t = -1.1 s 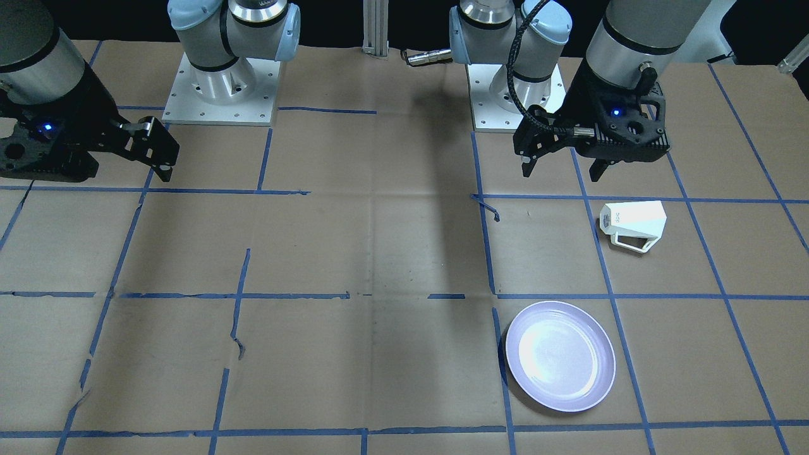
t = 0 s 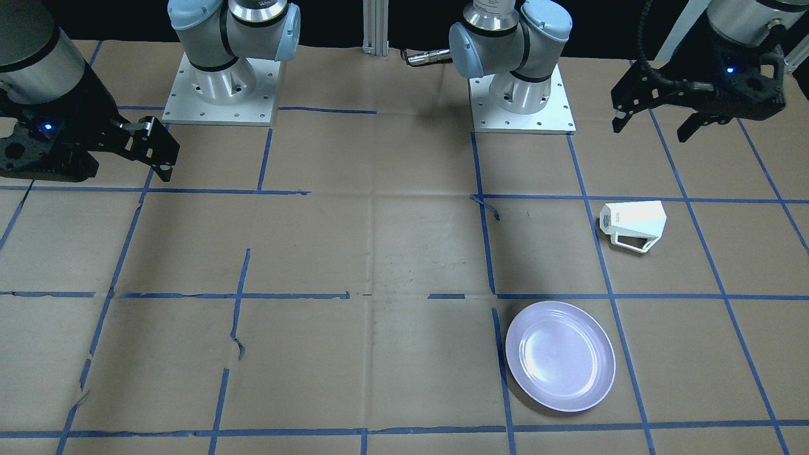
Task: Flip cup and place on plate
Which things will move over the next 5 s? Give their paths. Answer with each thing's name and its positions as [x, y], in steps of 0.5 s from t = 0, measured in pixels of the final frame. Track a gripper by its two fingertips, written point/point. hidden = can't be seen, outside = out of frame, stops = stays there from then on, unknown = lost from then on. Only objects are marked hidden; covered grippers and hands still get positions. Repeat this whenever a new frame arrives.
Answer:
robot's left gripper: [676, 139]/[617, 131] [743, 123]/[688, 108] [762, 119]/[718, 103] [754, 138]/[721, 117] [741, 173]/[718, 150] [714, 211]/[702, 188] [685, 219]/[681, 197] [663, 219]/[665, 196] [651, 219]/[654, 198] [644, 214]/[645, 204] [651, 209]/[651, 208]

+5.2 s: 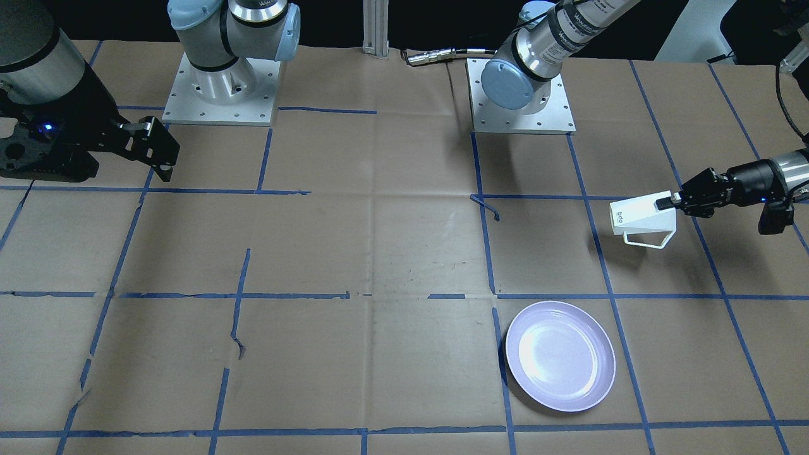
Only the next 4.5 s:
white faceted cup with handle: [643, 219] [639, 229] [631, 244] [607, 279] [583, 314] [565, 336] [561, 331] stops
robot's left gripper: [656, 207]/[656, 206] [652, 204]/[652, 203] [626, 232]/[624, 232] [590, 277]/[588, 276] [566, 309]/[564, 307] [548, 319]/[546, 318] [552, 324]/[538, 316] [574, 326]/[527, 302] [581, 273]/[526, 260] [582, 207]/[520, 198]

